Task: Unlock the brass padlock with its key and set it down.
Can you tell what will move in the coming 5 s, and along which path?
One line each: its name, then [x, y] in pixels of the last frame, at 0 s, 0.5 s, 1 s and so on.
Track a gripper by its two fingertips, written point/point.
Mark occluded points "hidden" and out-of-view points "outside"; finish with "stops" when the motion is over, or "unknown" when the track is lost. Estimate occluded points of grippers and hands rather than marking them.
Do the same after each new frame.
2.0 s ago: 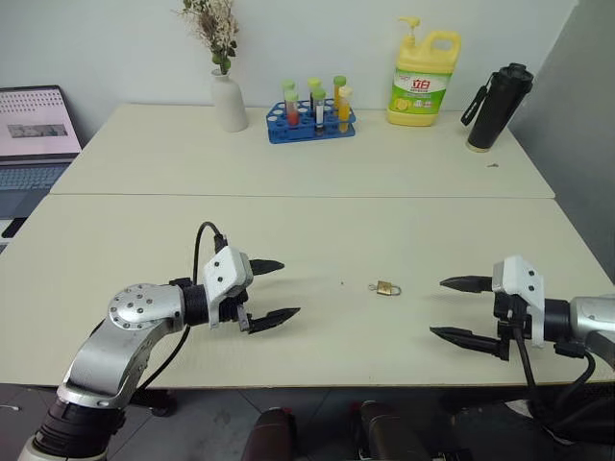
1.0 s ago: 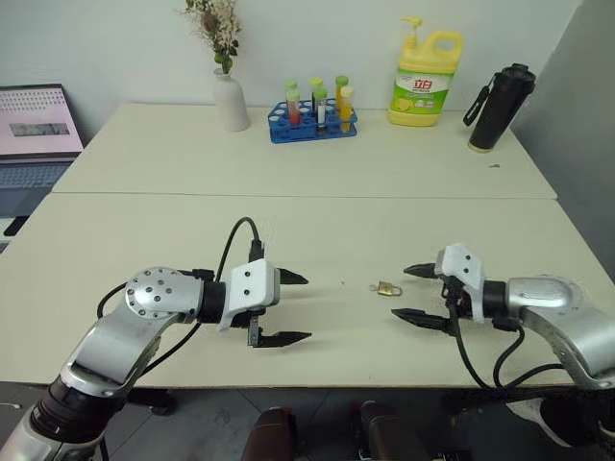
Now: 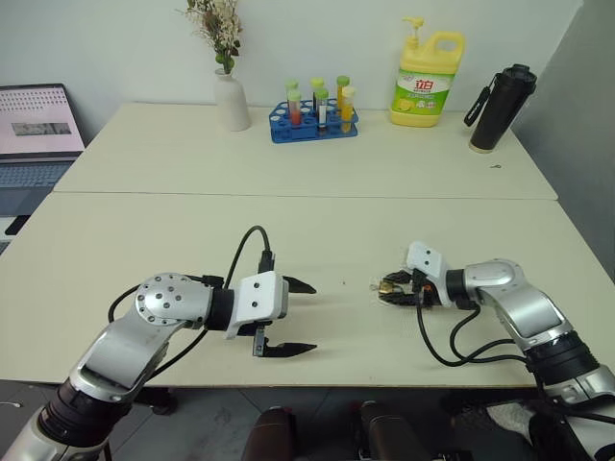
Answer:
brass padlock: [389, 288] [394, 278] [390, 252] [382, 228] stops
small silver padlock key: [376, 287] [380, 278] [374, 251] [365, 227] [359, 225] [360, 227] stops
left gripper: [317, 292]/[318, 346] [313, 277]/[322, 325] [318, 243]/[333, 282] [334, 212]/[350, 248] [349, 218]/[357, 241] [358, 227]/[360, 230] [361, 227]/[362, 230] [362, 229]/[362, 231] [365, 225]/[367, 233] [368, 220]/[373, 233] [370, 215]/[379, 233]
right gripper: [382, 279]/[379, 297] [387, 272]/[386, 286] [382, 243]/[382, 259] [376, 217]/[375, 234] [371, 215]/[371, 233] [370, 217]/[369, 234] stops

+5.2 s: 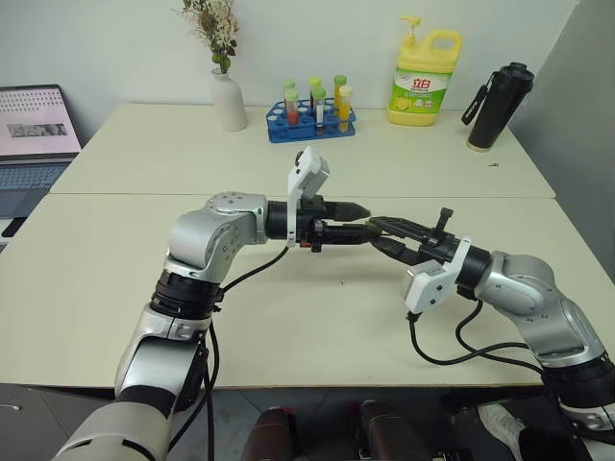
brass padlock: [379, 229] [379, 228] [380, 228] [377, 229] [375, 239] [372, 247] [371, 251] [371, 257] [374, 268] [375, 278] [370, 281]
small silver padlock key: [362, 229] [362, 228] [362, 228] [358, 228] [357, 235] [355, 243] [354, 246] [354, 250] [357, 264] [359, 276] [355, 281]
left gripper: [371, 213]/[381, 232] [376, 218]/[382, 229] [378, 221]/[382, 227] [374, 223]/[377, 228] [372, 232]/[375, 238] [371, 240]/[372, 247] [370, 243]/[372, 250] [371, 247]/[373, 254] [373, 260]/[376, 265] [375, 271]/[378, 275] [372, 267]/[378, 273]
right gripper: [369, 220]/[370, 239] [380, 208]/[373, 237] [394, 193]/[380, 235] [394, 230]/[386, 253] [382, 241]/[382, 244] [379, 243]/[379, 246] [376, 248]/[375, 252] [380, 255]/[378, 264] [399, 265]/[391, 297] [414, 272]/[403, 323] [415, 274]/[402, 324]

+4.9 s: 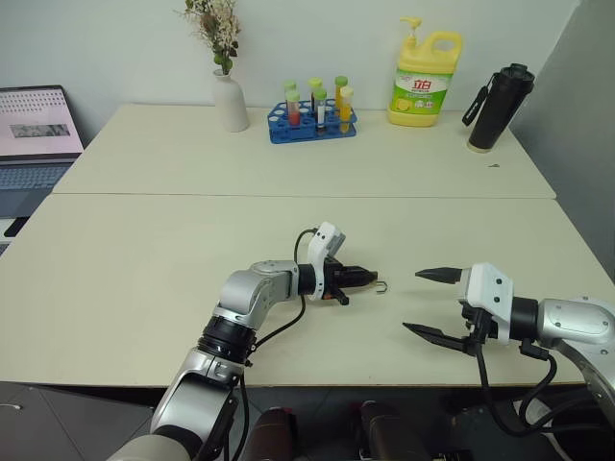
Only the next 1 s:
small silver padlock key: [357, 279] [347, 286] [352, 287]
left gripper: [375, 274]/[378, 278] [363, 240]/[378, 256] [290, 270]/[297, 302]

